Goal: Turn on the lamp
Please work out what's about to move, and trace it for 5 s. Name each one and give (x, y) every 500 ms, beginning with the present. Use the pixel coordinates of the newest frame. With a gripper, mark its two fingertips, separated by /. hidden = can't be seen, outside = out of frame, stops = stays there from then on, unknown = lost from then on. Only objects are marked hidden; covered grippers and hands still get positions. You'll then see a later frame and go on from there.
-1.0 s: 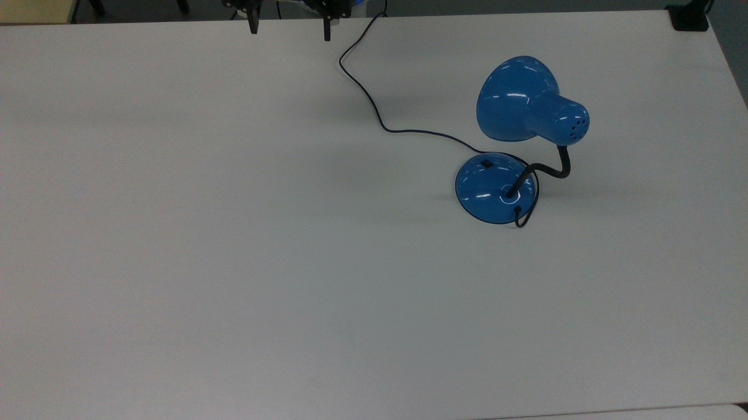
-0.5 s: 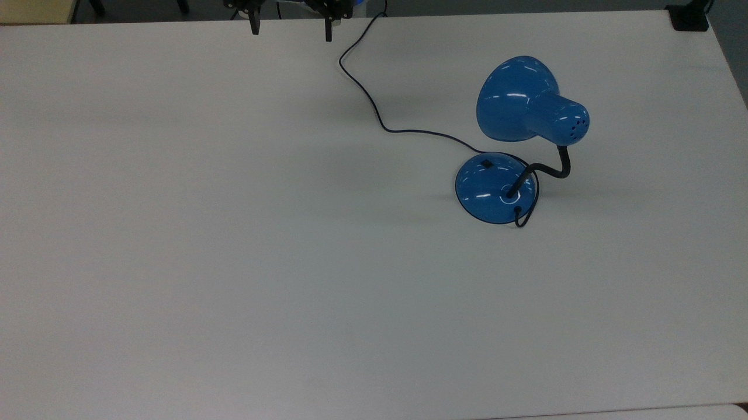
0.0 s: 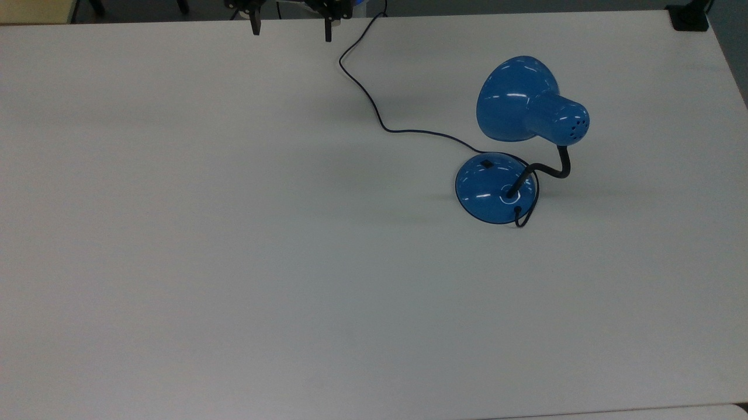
gripper: (263, 28)/(327, 35) (286, 37)/(312, 40) (305, 43)/(305, 43) (355, 75)/(355, 75) (409, 90)/(410, 90) (464, 131)/(464, 131) (482, 157)/(483, 157) (493, 163)/(494, 163) (497, 171)/(497, 171) (477, 153)/(478, 153) (402, 110)/(403, 110)

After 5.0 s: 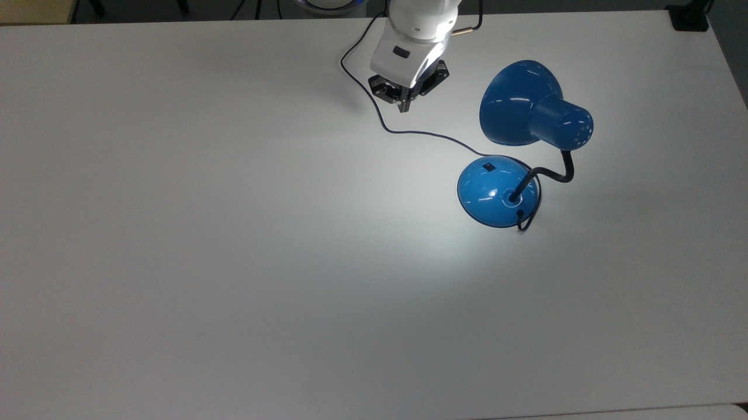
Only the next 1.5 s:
gripper: (403, 110)/(404, 110) (344, 83)/(349, 83) (297, 51)/(343, 53) (273, 20)/(338, 25)

